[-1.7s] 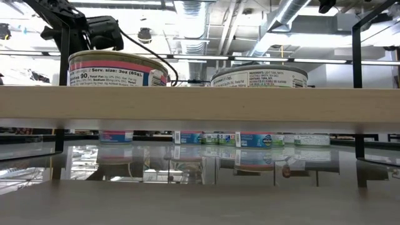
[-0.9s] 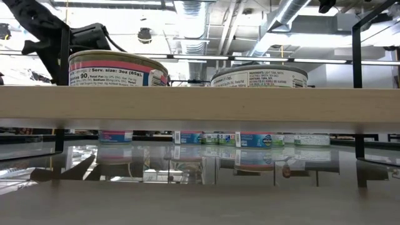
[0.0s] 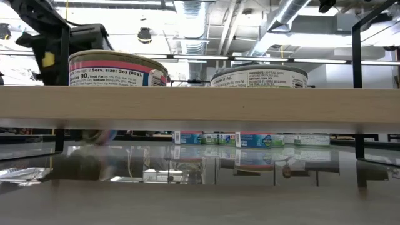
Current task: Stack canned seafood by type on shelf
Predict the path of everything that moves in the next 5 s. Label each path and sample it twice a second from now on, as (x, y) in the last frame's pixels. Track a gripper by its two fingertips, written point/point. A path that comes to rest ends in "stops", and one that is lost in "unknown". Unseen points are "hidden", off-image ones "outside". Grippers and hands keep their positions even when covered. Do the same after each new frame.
pink and blue salmon can: (100, 128) (104, 128) (105, 128) (103, 128) (103, 118) (121, 70) (139, 21) (111, 22) (116, 28) (117, 31) (121, 33)
left gripper: (91, 137)/(112, 133) (85, 103)/(111, 103) (91, 94)/(118, 95) (103, 109)/(129, 109) (93, 115)/(119, 117) (108, 64)/(138, 83) (122, 13)/(157, 48) (97, 28)/(145, 60) (97, 38)/(145, 66) (97, 41)/(145, 67) (101, 41)/(148, 66)

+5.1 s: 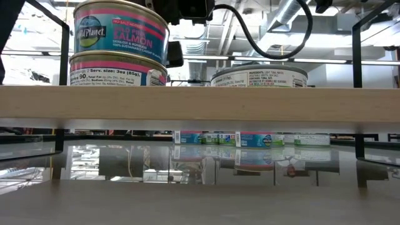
pink and blue salmon can with torn label: (118, 77) (132, 83) (152, 110) (165, 126) (167, 126) (170, 126) (170, 126) (163, 107) (154, 82) (145, 58) (125, 53)
pink and blue salmon can: (121, 33) (136, 45) hidden hidden hidden hidden hidden hidden hidden (162, 128) (162, 128)
left gripper: (101, 41)/(149, 66) (128, 59)/(158, 72) (159, 76)/(172, 78) (178, 84)/(182, 80) (178, 74)/(186, 74) (172, 75)/(188, 80) (166, 105)/(183, 104) (154, 93)/(174, 88) (139, 69)/(164, 63) (125, 46)/(154, 38) (102, 42)/(143, 32)

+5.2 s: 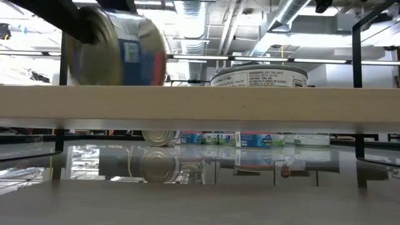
pink and blue salmon can with torn label: (116, 51) (127, 50) (147, 48) (168, 51) (166, 56) (152, 57) (138, 64) (134, 67) stops
white-labelled tuna can with grey rim: (259, 85) (259, 85) (259, 85) (264, 85) (272, 85) stops
left gripper: (91, 40)/(138, 30) (104, 41)/(153, 25) (126, 42)/(165, 18) (147, 49)/(178, 16) (145, 64)/(175, 21) (123, 83)/(161, 27) outside (143, 18)/(172, 32) (157, 61)/(178, 63) (155, 92)/(179, 92) (153, 114)/(177, 113)
right gripper: (316, 13)/(321, 14) (316, 13)/(321, 14) (316, 13)/(321, 14) (316, 13)/(321, 14) (316, 13)/(320, 14) (309, 19)/(314, 20) (305, 21)/(310, 22) (304, 21)/(309, 22) (304, 20)/(309, 21) (305, 17)/(310, 18) (307, 12)/(312, 14)

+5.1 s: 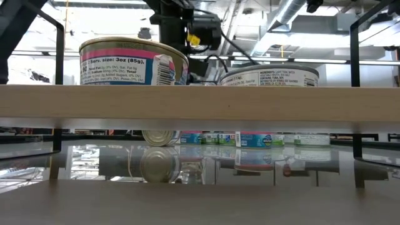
pink and blue salmon can with torn label: (134, 67) (134, 67) (134, 67) (134, 67) (134, 67) (148, 74) stops
pink and blue salmon can: (162, 128) (162, 128) hidden (154, 31) (169, 18) (162, 20) (143, 19) (145, 24) (151, 29) stops
left gripper: (152, 117)/(177, 116) (156, 122)/(174, 121) (154, 82)/(174, 81) (143, 30)/(169, 25) (147, 8)/(185, 3) (128, 28)/(171, 0) (110, 36)/(151, 0) (119, 36)/(171, 8) (135, 36)/(197, 19) (154, 43)/(209, 38) (174, 49)/(220, 56)

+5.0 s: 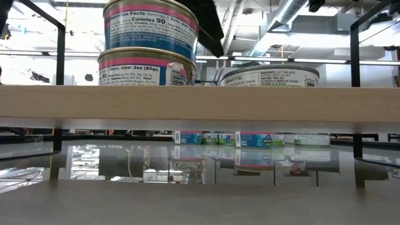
pink and blue salmon can with torn label: (147, 74) (130, 73) (110, 70) (101, 69) stops
pink and blue salmon can: (151, 29) (131, 27) (110, 24) (101, 22) stops
green and white tuna can: (312, 139) (312, 139) (312, 139) (312, 139) (312, 139) (312, 139) (312, 139) (311, 139) (309, 138) (307, 137) (317, 133)
left gripper: (174, 49)/(220, 56) (163, 50)/(204, 57) (152, 29)/(196, 35) (137, 27)/(180, 29) (108, 41)/(143, 40) (77, 45)/(108, 42) (73, 48)/(103, 45) (70, 50)/(100, 47) stops
right gripper: (309, 11)/(314, 13) (309, 11)/(314, 13) (310, 14)/(315, 15) (293, 13)/(312, 25) (276, 28)/(300, 45) (279, 62)/(290, 72) (287, 88)/(302, 94) (293, 110)/(310, 115) (295, 121)/(308, 127) (296, 133)/(306, 139) (295, 112)/(310, 116)

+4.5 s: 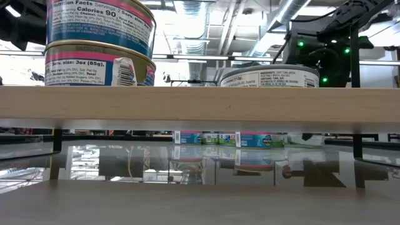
green and white tuna can: (307, 137) (317, 133) (324, 130) (326, 130) (328, 130) (329, 130) (329, 130) (323, 120) (292, 69) (270, 34) (262, 23)
right gripper: (296, 133)/(306, 139) (295, 112)/(310, 116) (298, 103)/(317, 106) (310, 112)/(331, 112) (317, 117)/(340, 116) (318, 117)/(345, 115) (319, 124)/(345, 122) (310, 120)/(336, 122) (284, 67)/(298, 68) (265, 29)/(273, 30) (255, 14)/(266, 15)

